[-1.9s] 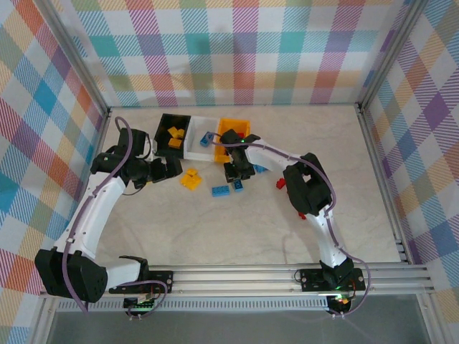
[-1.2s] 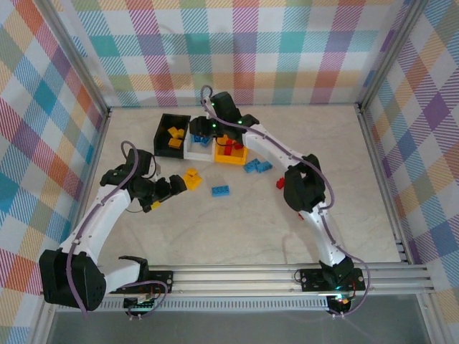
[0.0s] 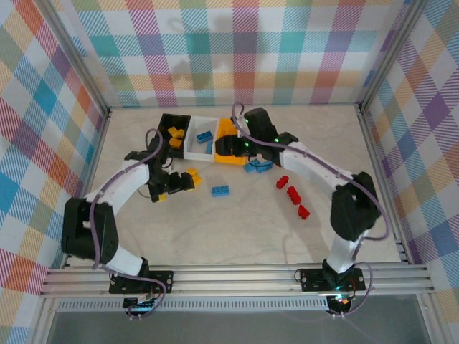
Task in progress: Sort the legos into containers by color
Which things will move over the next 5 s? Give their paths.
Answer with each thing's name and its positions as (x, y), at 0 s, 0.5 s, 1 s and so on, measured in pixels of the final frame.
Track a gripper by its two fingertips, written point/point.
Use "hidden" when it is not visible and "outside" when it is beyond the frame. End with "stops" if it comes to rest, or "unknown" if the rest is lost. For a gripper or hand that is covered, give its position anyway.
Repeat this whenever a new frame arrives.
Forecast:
small yellow lego brick: (191, 172) (191, 172) (191, 172) (191, 172) (189, 173) (175, 157) (171, 131) stops
robot's left gripper: (167, 198)/(190, 190) (177, 172)/(197, 170) (186, 168)/(202, 171) (187, 168)/(200, 171) (188, 170)/(196, 171) (172, 155)/(181, 155) (165, 126)/(173, 126) (168, 130)/(180, 129) (161, 138)/(176, 136) (149, 151)/(167, 148) (148, 158)/(166, 155)
robot's right gripper: (217, 147)/(229, 147) (231, 168)/(243, 167) (230, 163)/(243, 163) (229, 165)/(242, 165) (230, 166)/(243, 166) (230, 168)/(243, 168) (231, 185)/(246, 185) (225, 188)/(243, 186) (210, 189)/(231, 185) (209, 191)/(228, 185) (213, 191)/(227, 186)

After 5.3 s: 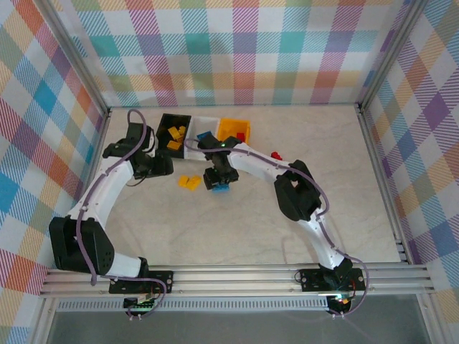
blue lego brick: (220, 187) hidden hidden (203, 144) stops
robot's left gripper: (149, 172)/(167, 169) (160, 193)/(176, 186) (157, 193)/(174, 186) (163, 186)/(179, 180) (174, 175)/(190, 171) (175, 177)/(190, 174) (175, 182)/(188, 181) (177, 185)/(185, 185) (167, 155)/(175, 154) (169, 128)/(176, 126) (167, 129)/(181, 126)
robot's right gripper: (213, 186)/(227, 181) (195, 134)/(208, 130) (189, 132)/(204, 127) (196, 138)/(213, 133) (215, 156)/(233, 152) (217, 159)/(235, 155) (216, 161)/(234, 158) (217, 162)/(235, 158) (223, 164)/(245, 158) (228, 166)/(251, 160) (232, 169)/(255, 163)

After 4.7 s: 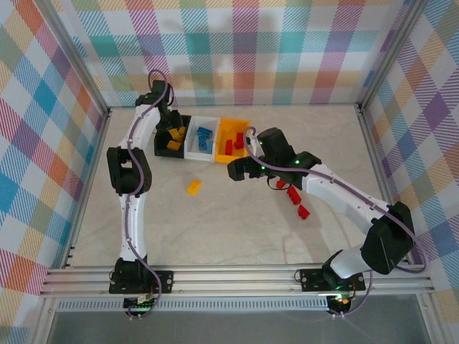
long yellow lego brick: (194, 187) (194, 187) (194, 187) (193, 188) (192, 189) (189, 188) hidden (177, 137) (178, 135) (181, 130) (182, 129)
robot's left gripper: (170, 128)/(178, 126) (167, 138)/(181, 135) (182, 179)/(198, 181) (185, 189)/(200, 193) (185, 192)/(198, 196) (188, 192)/(195, 194) (186, 189)/(193, 188) (176, 138)/(182, 136) (173, 133)/(182, 131) (169, 139)/(181, 135) (168, 163)/(183, 158)
robot's right gripper: (232, 168)/(254, 162) (232, 170)/(254, 164) (248, 175)/(270, 179) (253, 178)/(275, 186) (253, 177)/(274, 185) (251, 178)/(273, 186) (253, 183)/(275, 191) (252, 179)/(273, 186) (256, 181)/(278, 187) (273, 178)/(296, 188) (283, 187)/(306, 193)

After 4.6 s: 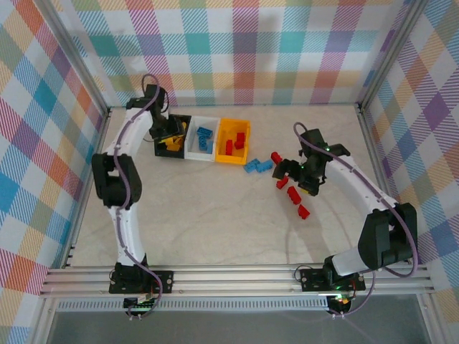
long red lego brick: (294, 195) (294, 195) (294, 195) (292, 187) (289, 174) (255, 138) (230, 132) (228, 135) stops
robot's left gripper: (168, 139)/(181, 135) (168, 168)/(183, 164) (166, 169)/(182, 164) (164, 175)/(180, 170) (163, 184)/(179, 179) (169, 210)/(182, 200) (165, 214)/(180, 202) (170, 216)/(185, 207) (175, 210)/(191, 200) (195, 201)/(212, 194) (192, 205)/(210, 198)
robot's right gripper: (278, 178)/(300, 190) (284, 187)/(305, 191) (287, 189)/(301, 189) (291, 193)/(297, 193) (287, 173)/(293, 174) (255, 129)/(258, 132) (230, 126)/(233, 129) (228, 122)/(236, 129) (264, 144)/(279, 149) (277, 183)/(290, 191) (278, 181)/(289, 190)

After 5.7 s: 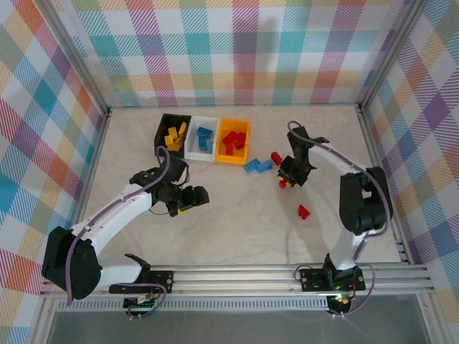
red lego brick: (283, 182) hidden (232, 140) (229, 138) stops
red lego brick: (303, 211) (303, 211) (303, 211) (303, 211) (303, 211) (303, 211) (303, 211) (303, 211) (303, 210) (302, 210) (295, 204)
robot's left gripper: (188, 210)/(206, 202) (182, 217)/(200, 209) (170, 227)/(188, 218) (168, 230)/(187, 221) (169, 227)/(190, 218) (170, 223)/(191, 213) (174, 223)/(194, 213) (175, 221)/(196, 211) stops
robot's right gripper: (282, 180)/(285, 183) (241, 140)/(245, 142) (229, 137)/(232, 139) (225, 135)/(233, 140) (226, 127)/(240, 131) (263, 138)/(286, 143) (280, 200)/(306, 206) (284, 210)/(306, 214) (289, 207)/(310, 209) (292, 208)/(308, 210) (296, 211)/(303, 212)

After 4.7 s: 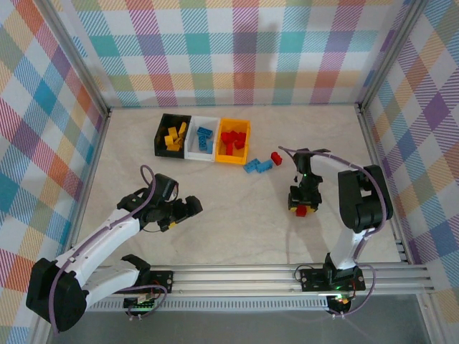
red lego brick: (301, 211) (284, 192) (257, 161) (236, 143) (227, 147) stops
red lego brick: (276, 158) (276, 158) (276, 158) (276, 158) (276, 158) (276, 158) (277, 159) (276, 159) (276, 158) (277, 159) (270, 139)
robot's left gripper: (178, 221)/(199, 210) (178, 222)/(198, 210) (178, 222)/(198, 209) (175, 222)/(197, 211) (181, 220)/(203, 210) (186, 215)/(208, 205) stops
robot's right gripper: (294, 211)/(306, 212) (288, 200)/(295, 202) (251, 144)/(255, 148) (232, 133)/(239, 139) (250, 140)/(262, 145) (270, 157)/(284, 158) (276, 158)/(286, 158) (273, 158)/(282, 158) (271, 158)/(280, 158) (276, 157)/(281, 158) (264, 135)/(268, 137)

